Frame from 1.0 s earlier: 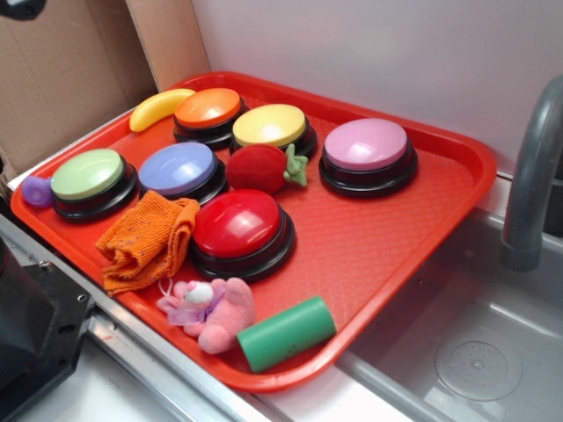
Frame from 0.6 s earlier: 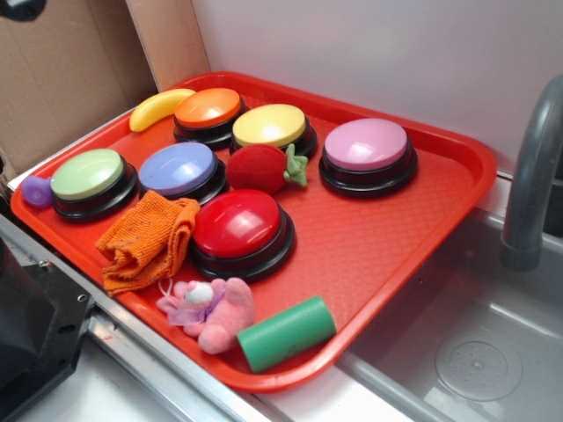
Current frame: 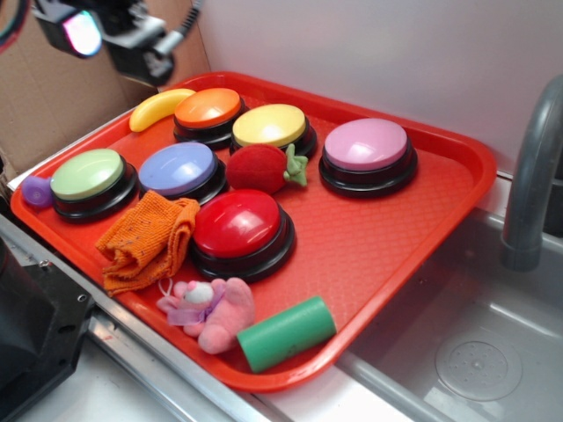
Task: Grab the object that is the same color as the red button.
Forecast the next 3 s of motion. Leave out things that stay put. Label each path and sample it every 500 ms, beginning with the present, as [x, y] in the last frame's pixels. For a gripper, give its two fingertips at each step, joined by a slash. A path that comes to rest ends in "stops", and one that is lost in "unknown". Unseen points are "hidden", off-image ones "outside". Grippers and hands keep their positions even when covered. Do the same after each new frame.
red plush strawberry: [265, 169] [265, 169] [265, 169] [261, 170] [257, 169] [255, 168] [238, 147]
robot's right gripper: [98, 60]/[155, 79] [177, 108]/[241, 130] [231, 145]/[290, 167] [244, 162]/[300, 184] [242, 161]/[290, 180] [246, 164]/[282, 177] [230, 144]/[262, 152]

